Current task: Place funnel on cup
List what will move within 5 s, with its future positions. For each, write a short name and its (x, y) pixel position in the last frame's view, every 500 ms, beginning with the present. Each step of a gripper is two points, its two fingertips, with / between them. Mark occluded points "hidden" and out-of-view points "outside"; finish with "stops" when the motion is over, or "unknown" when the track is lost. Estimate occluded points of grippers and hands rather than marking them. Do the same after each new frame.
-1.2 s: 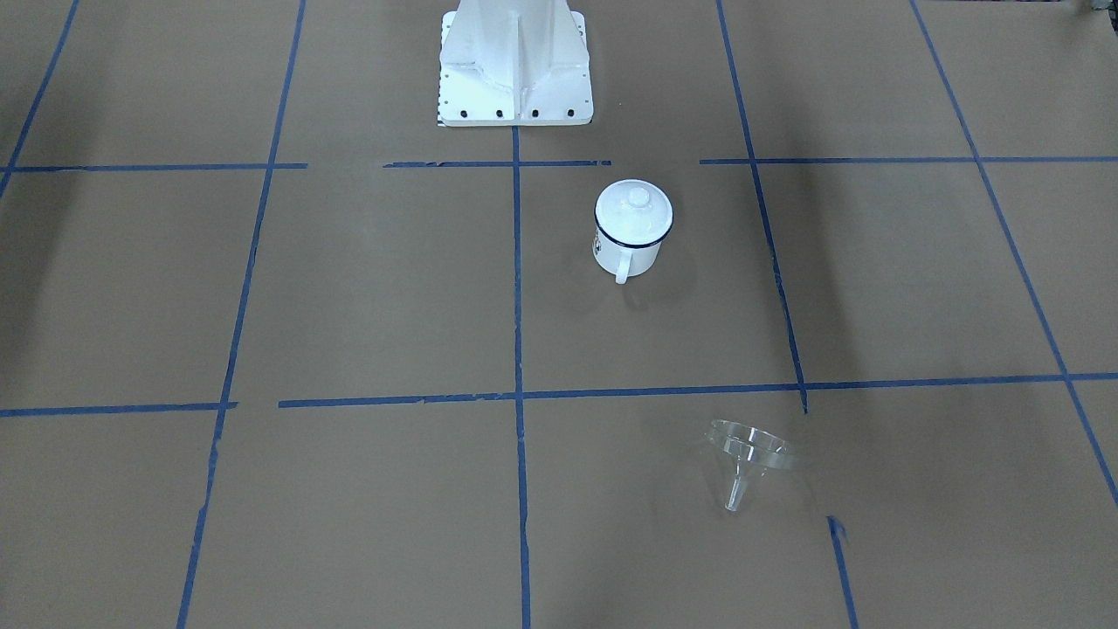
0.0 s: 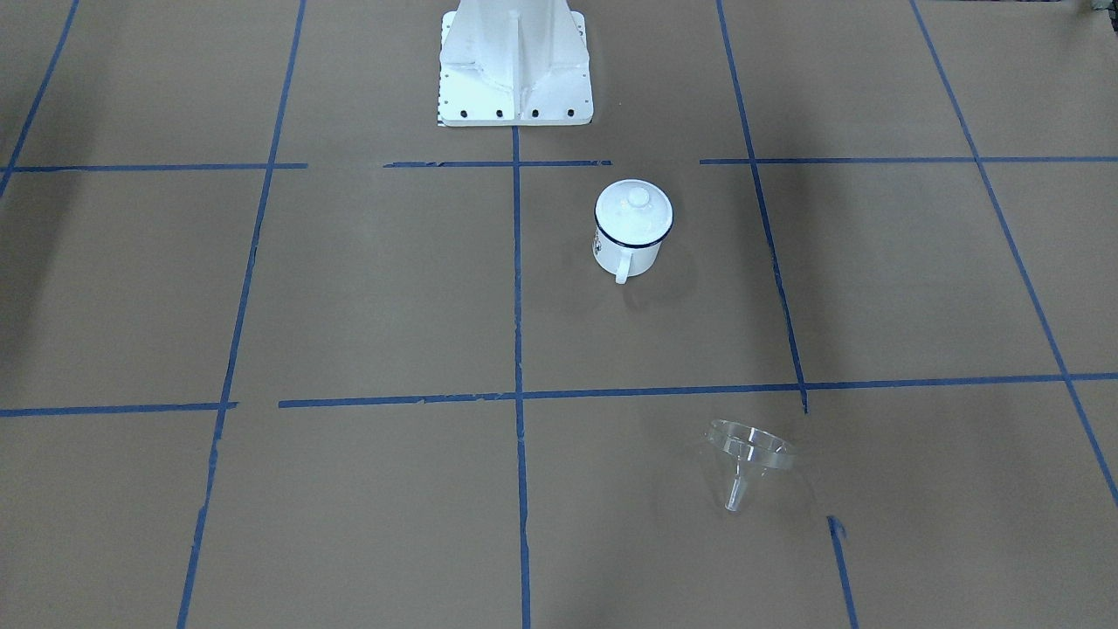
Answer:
robot's left gripper: outside outside outside/(1116, 265) (967, 239)/(889, 213) (774, 187)/(702, 175) (695, 185)/(628, 179) (669, 193)/(610, 190) (661, 199)/(615, 197) (655, 200)/(616, 198) stops

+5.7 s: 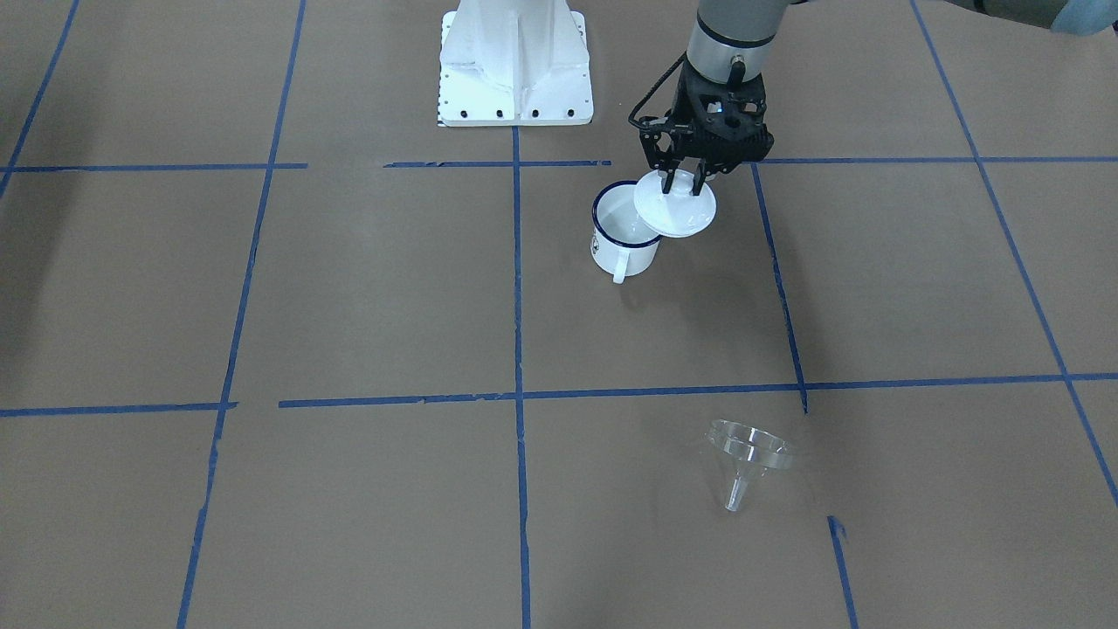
white round lid: (674, 204) (697, 231) (720, 257) (737, 278) stops
clear funnel: (748, 458) (748, 458) (748, 458) (748, 458) (748, 458) (748, 458) (748, 458) (748, 460) (749, 465) (785, 417) (756, 334)
robot's left gripper: (692, 193)/(667, 191) (739, 226)/(716, 224) (751, 262)/(729, 260) (766, 272)/(720, 266) (794, 294)/(731, 292) (769, 344)/(722, 365) (749, 417)/(720, 450) (753, 441)/(727, 474) (741, 469)/(736, 475) (771, 435)/(768, 438) (808, 291)/(804, 294)

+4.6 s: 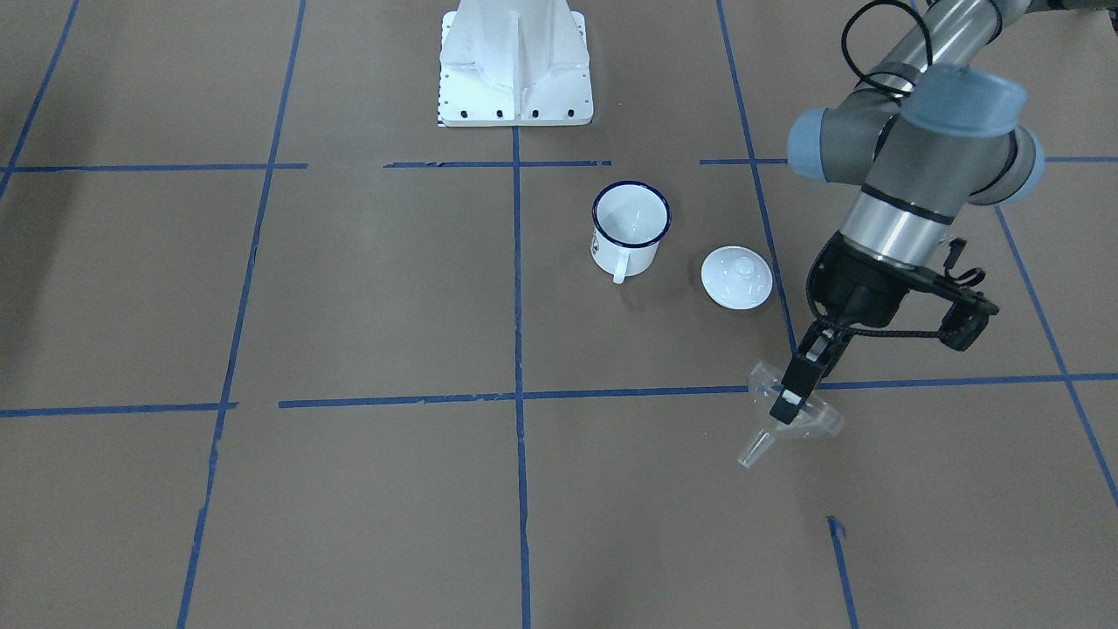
clear funnel: (790, 411) (751, 322) (713, 233) (680, 166) (667, 171) (655, 177) (639, 200) stops
robot's left gripper: (780, 419)/(777, 422) (806, 271)/(801, 273) (700, 196)/(693, 198) (641, 168)/(633, 170) (626, 177)/(619, 180) (624, 189)/(616, 191) (617, 198)/(608, 201) (634, 188)/(579, 206) (629, 166)/(561, 180) (686, 203)/(604, 203) (893, 295)/(807, 280)

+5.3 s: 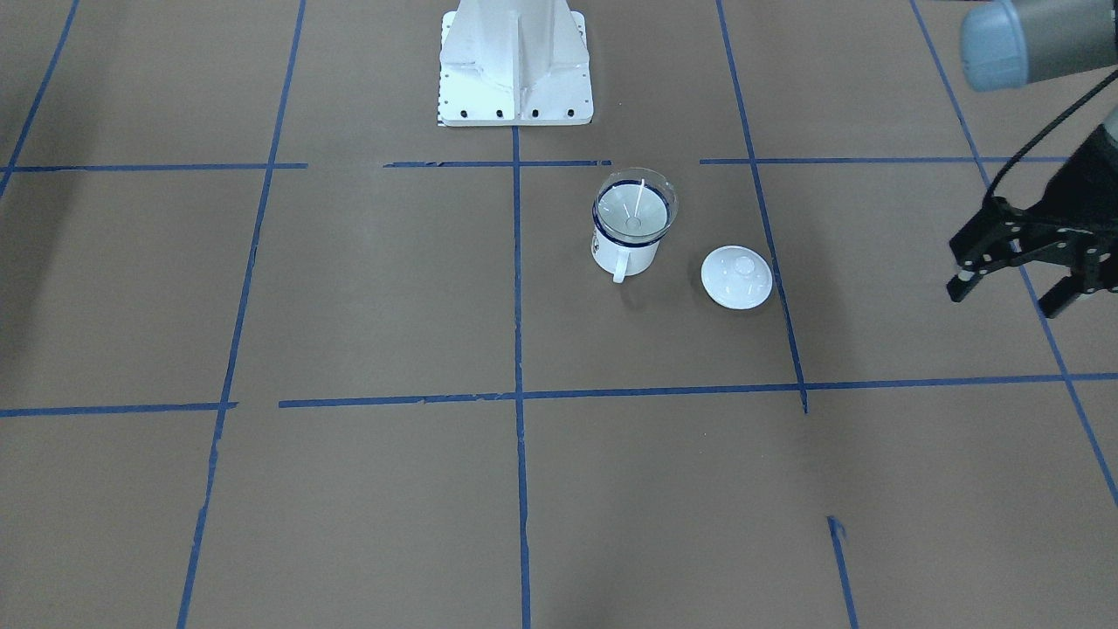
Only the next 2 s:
robot's left gripper: (1038, 311)/(953, 296) outside outside outside outside

